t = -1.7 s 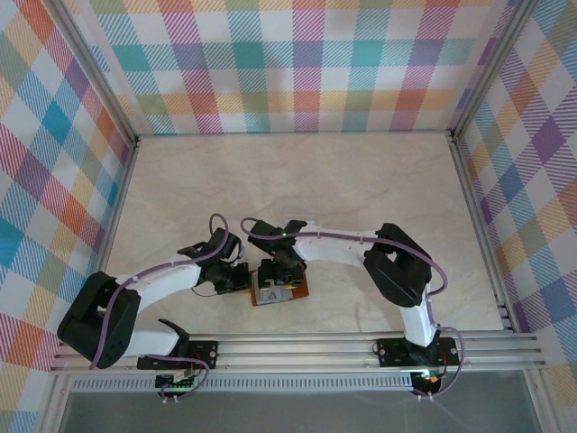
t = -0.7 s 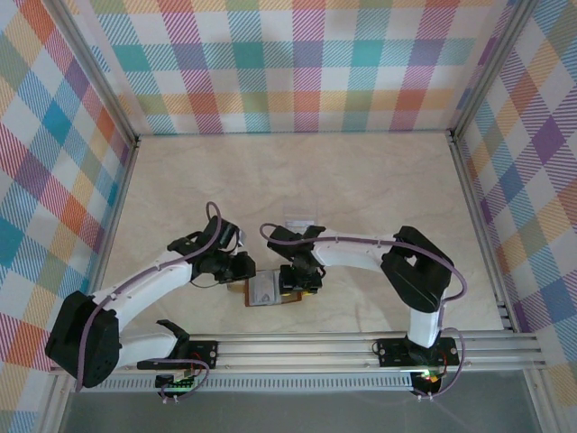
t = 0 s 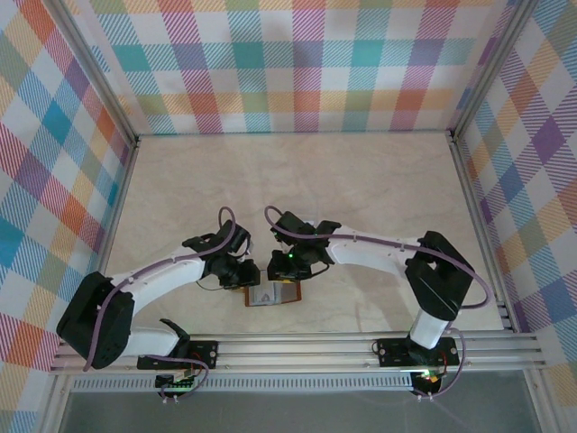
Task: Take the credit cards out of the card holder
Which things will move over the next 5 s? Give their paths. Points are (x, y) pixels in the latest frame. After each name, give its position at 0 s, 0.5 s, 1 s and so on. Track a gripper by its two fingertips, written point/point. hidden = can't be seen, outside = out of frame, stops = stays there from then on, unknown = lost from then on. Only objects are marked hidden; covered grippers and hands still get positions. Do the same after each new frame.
white credit card: (263, 289) (263, 289) (263, 289) (263, 289) (263, 289) (264, 288) (266, 288) (267, 288) (269, 288) (271, 287) (278, 270)
robot's right gripper: (272, 273)/(279, 274) (264, 280)/(270, 280) (267, 279)/(273, 280) (269, 279)/(275, 279) (268, 281)/(273, 281) (267, 279)/(272, 280) (270, 279)/(274, 280) (271, 274)/(277, 275) (272, 277)/(277, 278) (273, 277)/(274, 277) (287, 266)/(288, 266)

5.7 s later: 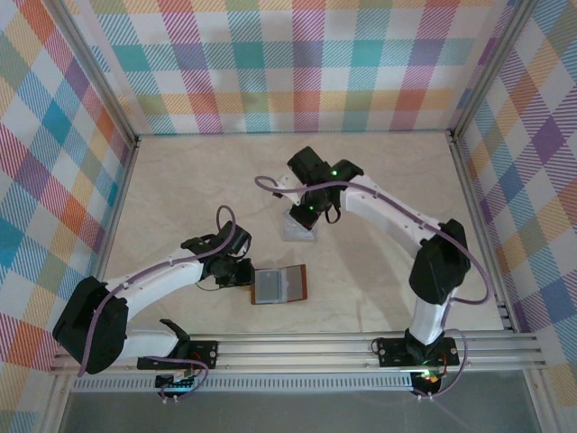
robot's right gripper: (300, 211)/(301, 211) (304, 211)/(304, 211) (301, 220)/(301, 220) (299, 212)/(300, 202) (290, 213)/(296, 204) (279, 248)/(284, 246) (268, 265)/(272, 265) (263, 275)/(267, 275) (261, 278)/(263, 278) (258, 282)/(264, 282) (268, 283)/(282, 281)

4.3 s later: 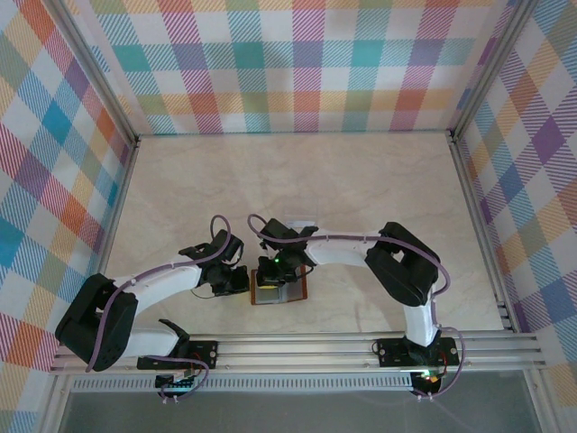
robot's left gripper: (245, 286)/(248, 285) (245, 285)/(248, 285) (245, 285)/(248, 285) (245, 285)/(248, 285) (245, 281)/(248, 281) (261, 281)/(263, 281) stops
robot's right gripper: (259, 282)/(262, 282) (263, 281)/(274, 281) (276, 283)/(295, 279) (289, 284)/(307, 280) (288, 279)/(307, 275) (279, 273)/(285, 272) (273, 275)/(279, 275) (274, 276)/(279, 276) (276, 277)/(280, 277) (278, 275)/(284, 276) (282, 277)/(289, 278)

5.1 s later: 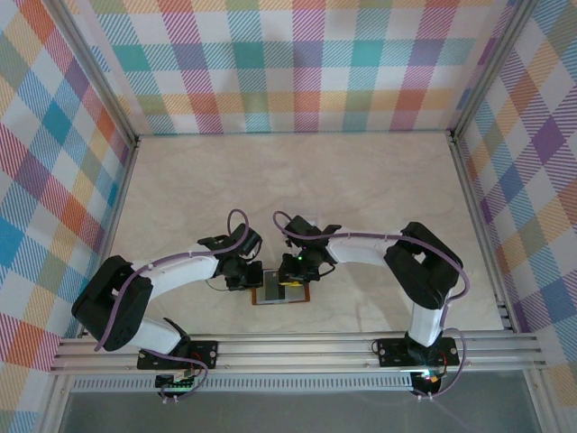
black credit card: (275, 285) (273, 285) (277, 284) (286, 284) (292, 279) (293, 252) (300, 223) (303, 210) (300, 215) stops
robot's left gripper: (259, 282)/(262, 282) (259, 282)/(261, 282) (259, 282)/(261, 282) (259, 282)/(261, 282) (256, 283)/(259, 283) (255, 271)/(261, 271) (253, 270)/(260, 270) (253, 272)/(259, 272) stops
robot's right gripper: (282, 278)/(288, 279) (276, 278)/(281, 279) (281, 277)/(284, 277) (292, 276)/(294, 276) (300, 273)/(300, 273) (296, 245)/(297, 245) (301, 208)/(301, 207) (304, 208)/(304, 207) (303, 204)/(304, 195) (305, 204)/(306, 195) (302, 186)/(308, 175)

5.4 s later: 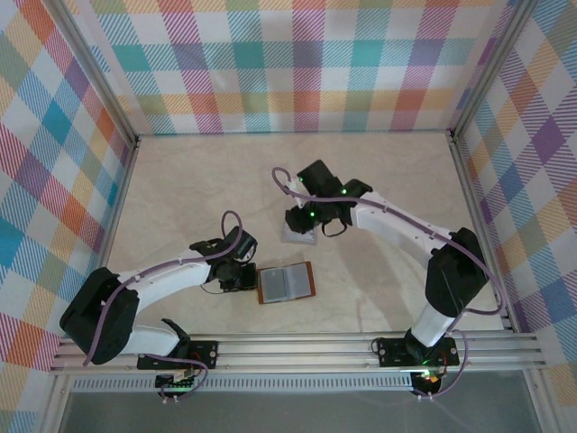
robot's left gripper: (252, 283)/(256, 283) (250, 283)/(254, 283) (250, 283)/(253, 283) (250, 283)/(253, 283) (250, 283)/(253, 283) (250, 283)/(253, 283) (252, 280)/(258, 280) (259, 280)/(264, 280) (267, 286)/(270, 286) stops
robot's right gripper: (292, 218)/(297, 215) (280, 254)/(284, 254) (266, 282)/(268, 282) (270, 282)/(283, 282) (283, 281)/(303, 277) (295, 283)/(313, 280) (293, 282)/(306, 281) (291, 276)/(299, 275) (275, 278)/(280, 278) (276, 277)/(282, 278) (281, 277)/(286, 277)

